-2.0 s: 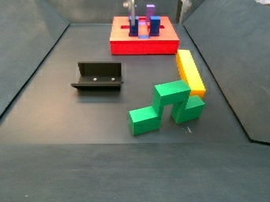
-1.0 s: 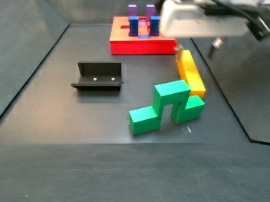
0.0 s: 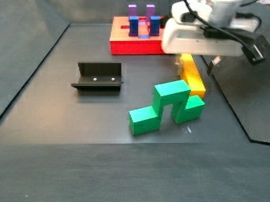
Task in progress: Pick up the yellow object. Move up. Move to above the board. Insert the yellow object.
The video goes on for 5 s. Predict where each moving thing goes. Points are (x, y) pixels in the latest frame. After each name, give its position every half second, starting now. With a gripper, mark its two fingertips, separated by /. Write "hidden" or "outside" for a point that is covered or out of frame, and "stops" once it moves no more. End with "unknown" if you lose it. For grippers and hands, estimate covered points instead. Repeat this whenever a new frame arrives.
yellow bar block: (190, 75) (199, 75) (199, 75) (197, 71) (205, 49) (212, 26) (220, 3) hidden hidden hidden hidden
gripper: (178, 74)/(206, 75) (188, 74)/(200, 74) (188, 74)/(200, 74) (186, 71)/(198, 72) (188, 71)/(200, 72) (192, 56)/(205, 56) (208, 3)/(225, 4) outside outside outside outside

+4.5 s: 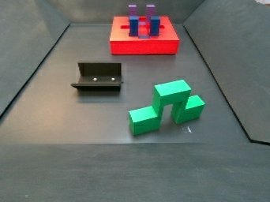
yellow bar block: hidden hidden hidden (145, 3) (144, 6) (143, 9) (144, 9) (144, 9) (146, 11) (142, 18) (142, 21)
gripper: outside outside outside (136, 3)/(146, 2) (136, 10)/(147, 10) (137, 10)/(147, 10) (137, 10)/(148, 9) (138, 10)/(148, 10) (138, 11)/(149, 10) (136, 19)/(146, 19) (137, 24)/(146, 24)

